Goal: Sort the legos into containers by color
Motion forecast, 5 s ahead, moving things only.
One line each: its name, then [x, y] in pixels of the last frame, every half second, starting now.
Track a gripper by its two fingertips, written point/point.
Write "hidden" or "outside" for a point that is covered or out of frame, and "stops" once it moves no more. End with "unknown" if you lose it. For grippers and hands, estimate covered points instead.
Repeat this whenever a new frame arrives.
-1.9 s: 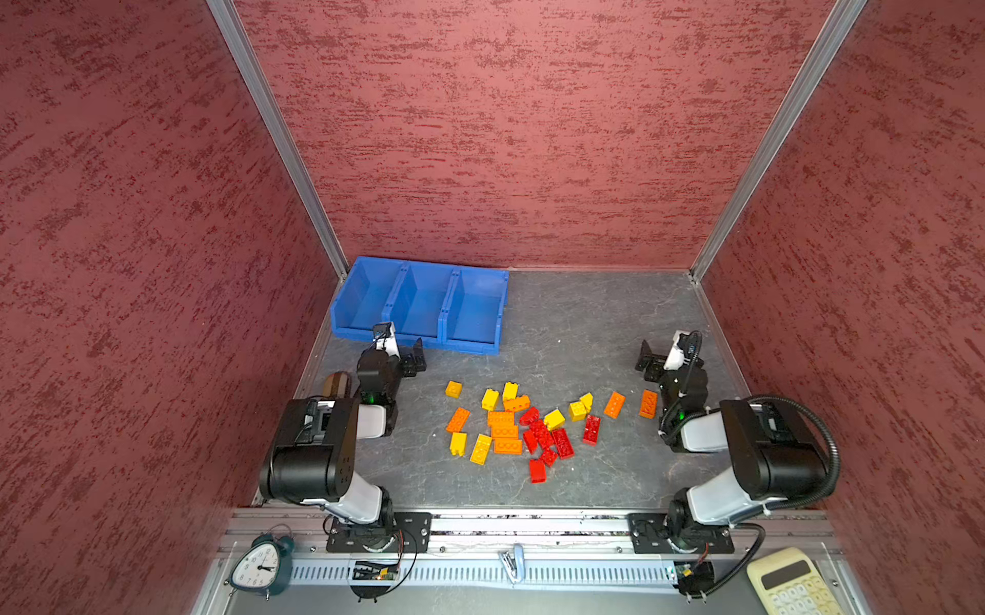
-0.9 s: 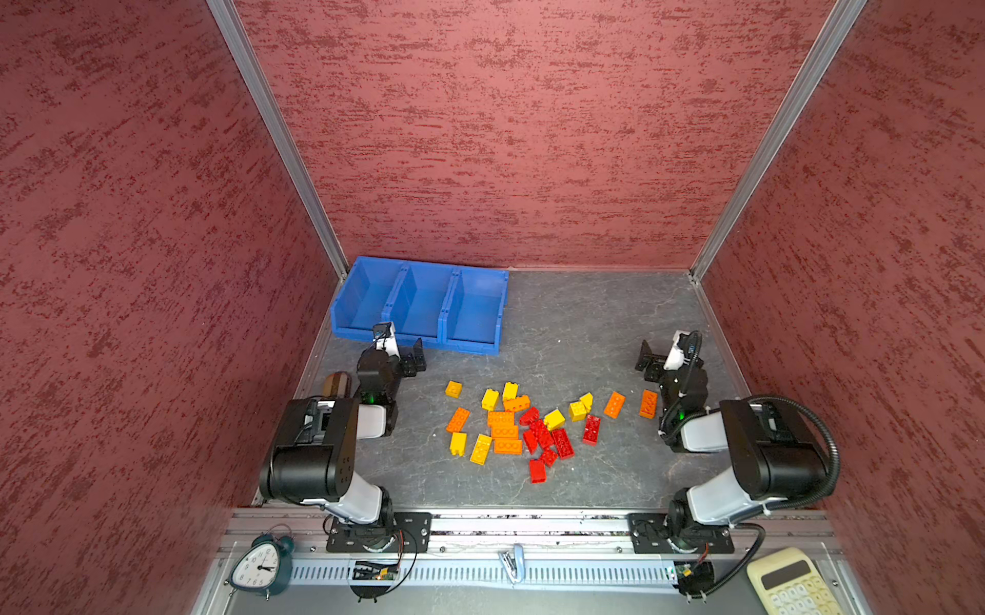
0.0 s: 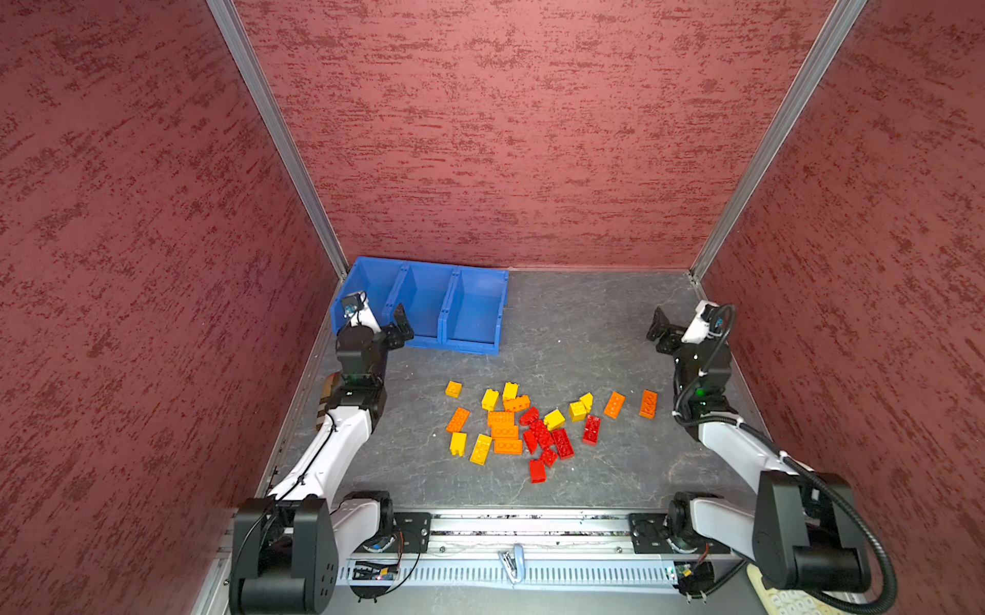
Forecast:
blue three-compartment bin: [422, 304] [422, 304] [425, 305] [448, 307] [501, 312] [549, 318] stops
robot's left gripper: [361, 315]/[400, 306] [373, 304]/[408, 295] [386, 310]/[405, 308] [408, 318]/[419, 319] [467, 327]/[477, 328] [518, 329]/[528, 329] [507, 333]/[518, 335] [506, 334]/[515, 334] [501, 330]/[523, 332] [496, 316]/[534, 318] [486, 317]/[524, 316]
robot's right gripper: [659, 309]/[698, 318] [649, 305]/[682, 319] [650, 314]/[684, 329] [648, 311]/[682, 325] [646, 307]/[677, 322] [641, 307]/[671, 322] [641, 310]/[671, 325] [640, 310]/[669, 326] [637, 314]/[666, 330] [640, 366]/[672, 385] [643, 398]/[662, 408]

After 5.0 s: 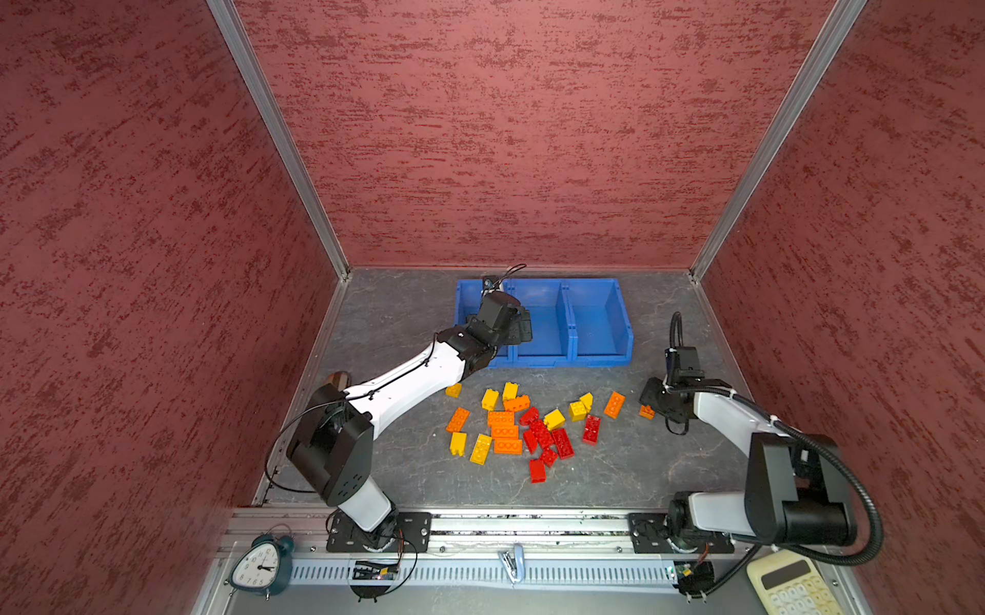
orange lego brick: [648, 404] [633, 364] [610, 332] [590, 328] [586, 332] [588, 331] [589, 331] hidden hidden [586, 332] [586, 332]
robot's left gripper: [486, 317]/[524, 317] [485, 317]/[523, 317] [478, 317]/[516, 315] [430, 363]/[468, 355] [429, 394]/[465, 387] [441, 387]/[462, 387] [448, 391]/[460, 391] [448, 376]/[460, 377] [515, 329]/[526, 331] [544, 314]/[555, 316] [538, 317]/[553, 320]
robot's right gripper: [643, 397]/[663, 408] [641, 388]/[652, 393] [602, 321]/[612, 323] [585, 318]/[602, 319] [590, 302]/[624, 306] [598, 294]/[633, 302] [597, 293]/[631, 299] [565, 324]/[594, 327] [549, 330]/[576, 331] [581, 316]/[615, 319] [589, 338]/[625, 343]

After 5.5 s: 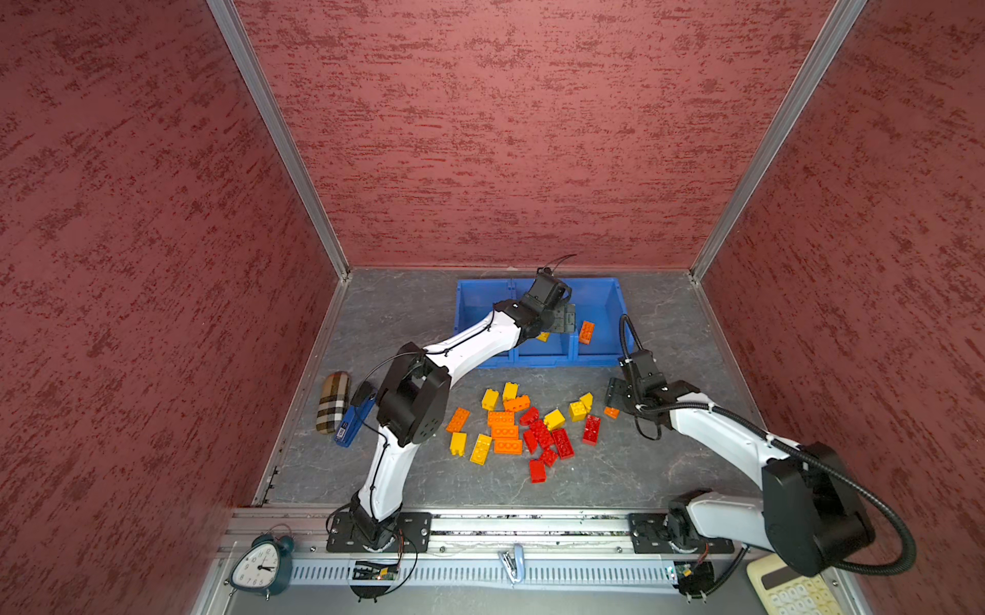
orange lego brick: [614, 404] [615, 405] [617, 407] hidden hidden [600, 340] [600, 340] [600, 340] [600, 340] hidden hidden
robot's left gripper: [535, 312]/[570, 315] [528, 313]/[564, 316] [520, 315]/[557, 318] [521, 321]/[557, 326] [509, 324]/[546, 330] [503, 328]/[540, 333] [515, 350]/[550, 364] [528, 377]/[559, 399] [527, 371]/[559, 392] [493, 363]/[529, 374] [441, 387]/[480, 382]
robot's right gripper: [608, 394]/[635, 402] [606, 401]/[627, 408] [612, 405]/[624, 408] [604, 349]/[616, 351] [595, 329]/[609, 330] [589, 330]/[615, 331] [591, 389]/[624, 397] [581, 430]/[606, 437] [588, 437]/[602, 438] [563, 388]/[574, 387] [502, 331]/[512, 329]

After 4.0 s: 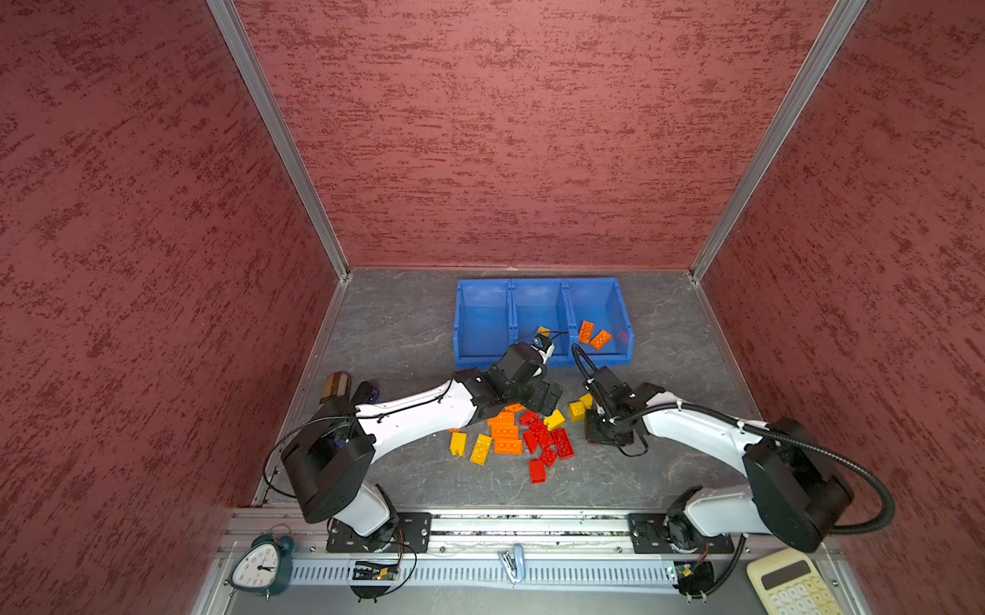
robot's left gripper: [527, 372]/[560, 392] [498, 364]/[534, 376] [441, 385]/[481, 380] [453, 395]/[491, 396] [478, 392]/[500, 396] [483, 397]/[500, 401] [488, 397]/[499, 399] [507, 360]/[519, 363] [543, 321]/[554, 323] [538, 314]/[556, 315] [541, 313]/[577, 315]
robot's right gripper: [587, 436]/[602, 438] [567, 393]/[579, 392] [504, 333]/[515, 331] [490, 328]/[511, 322] [516, 335]/[549, 332] [550, 348]/[585, 349] [559, 347]/[594, 351] [561, 347]/[596, 352] [570, 353]/[607, 360] [584, 387]/[620, 393] [573, 412]/[597, 413]

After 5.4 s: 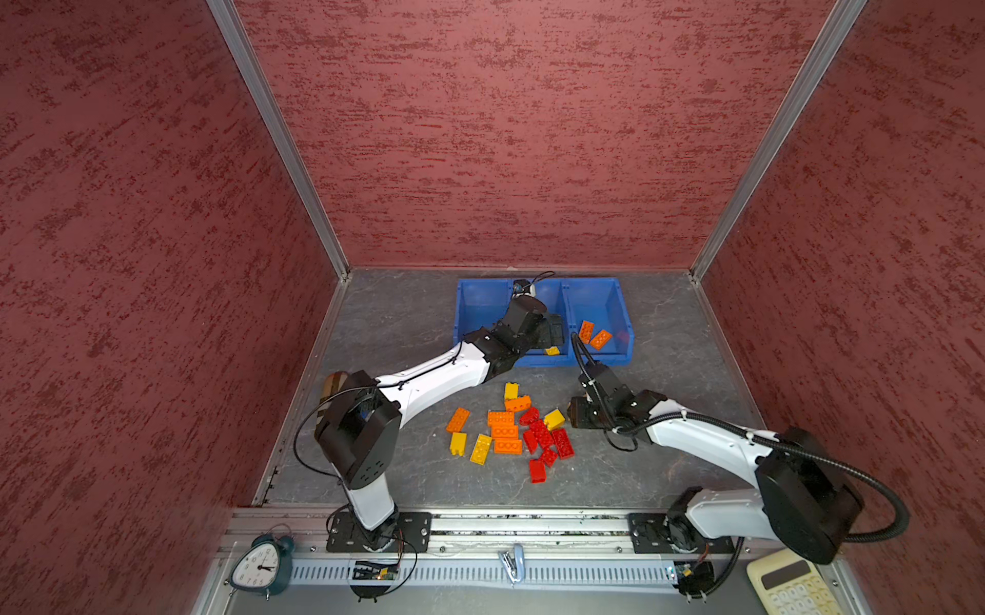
yellow lego brick: hidden hidden [568, 392] [543, 347] hidden [531, 346] [531, 346] [531, 346] [531, 346] hidden hidden
robot's left gripper: [524, 321]/[560, 321] [502, 335]/[539, 333] [497, 339]/[534, 338] [487, 341]/[524, 338] [464, 358]/[501, 350] [469, 369]/[507, 366] [487, 384]/[517, 387] [504, 387]/[521, 390] [505, 390]/[516, 392] [533, 336]/[545, 338] [537, 304]/[547, 306]
robot's right gripper: [568, 413]/[587, 413] [568, 413]/[583, 413] [568, 401]/[580, 400] [541, 345]/[552, 343] [525, 329]/[537, 327] [524, 333]/[543, 329] [534, 352]/[566, 348] [557, 369]/[589, 369] [568, 369]/[600, 373] [575, 365]/[607, 372] [584, 364]/[615, 375]

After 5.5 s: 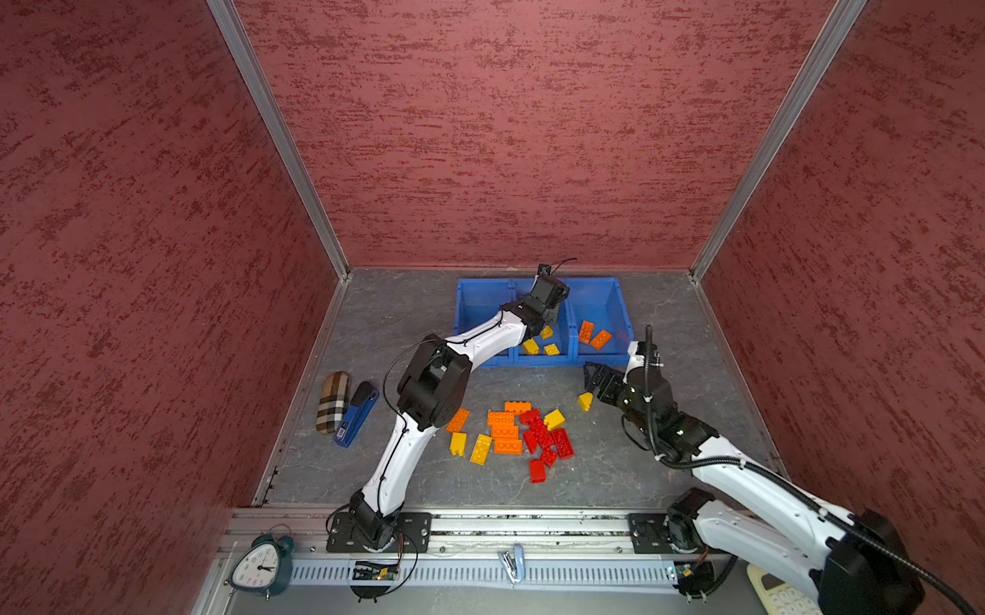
robot's left gripper: [534, 300]/[547, 303] [533, 303]/[565, 312] [535, 301]/[570, 311] [524, 342]/[560, 358] [517, 400]/[533, 413] [516, 411]/[528, 422] [530, 402]/[540, 412] [532, 402]/[543, 413] [533, 403]/[541, 412] [528, 371]/[535, 375] [492, 327]/[500, 328]
robot's right gripper: [586, 364]/[617, 376] [581, 372]/[614, 380] [571, 394]/[603, 396] [573, 406]/[606, 410] [574, 405]/[608, 409] [574, 404]/[608, 408] [573, 403]/[607, 407] [573, 403]/[607, 407] [574, 402]/[608, 407] [572, 396]/[606, 400] [569, 398]/[602, 400]

